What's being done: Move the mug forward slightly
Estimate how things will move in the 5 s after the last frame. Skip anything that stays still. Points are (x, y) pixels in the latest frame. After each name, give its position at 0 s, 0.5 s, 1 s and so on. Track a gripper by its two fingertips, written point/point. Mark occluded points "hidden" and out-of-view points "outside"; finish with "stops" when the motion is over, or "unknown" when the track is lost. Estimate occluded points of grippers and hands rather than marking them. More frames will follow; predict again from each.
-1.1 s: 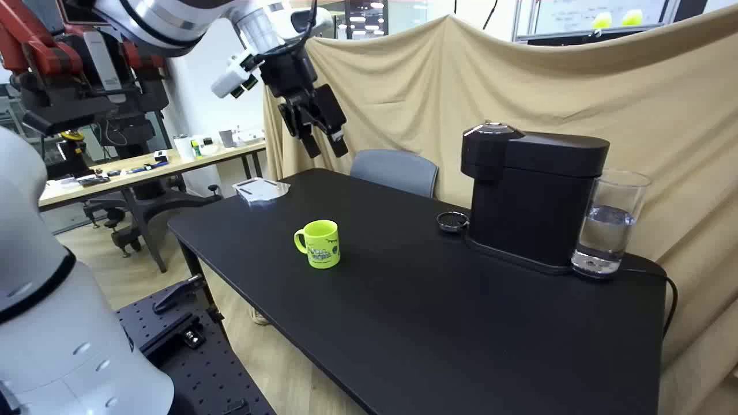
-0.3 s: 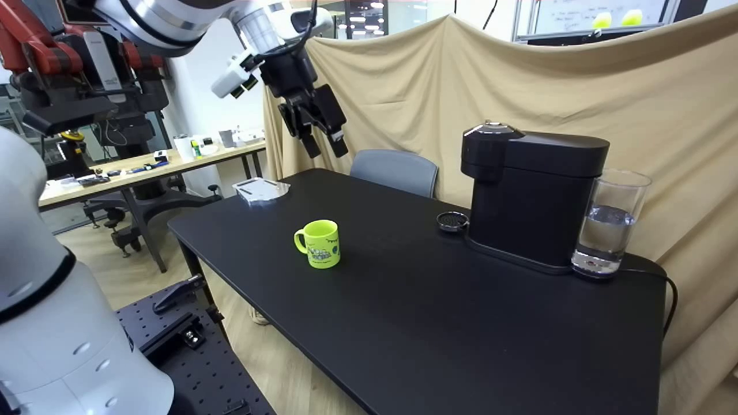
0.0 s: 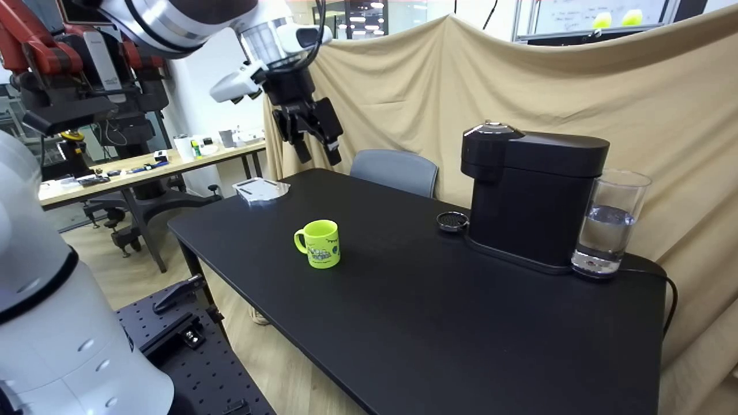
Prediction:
lime green mug: (319, 244) (319, 244) (319, 244) (319, 244) (319, 244) (319, 244) (320, 243) (321, 240) (330, 221) (346, 218) (364, 223)
robot gripper: (306, 160)/(336, 163) (301, 181)/(335, 186) (310, 198)/(345, 200) (313, 213)/(347, 215) (318, 230)/(351, 233) (325, 233)/(351, 237) (332, 234)/(342, 239) (333, 233)/(338, 239) (342, 215)/(346, 220) (357, 213)/(362, 216) (375, 218)/(379, 221)

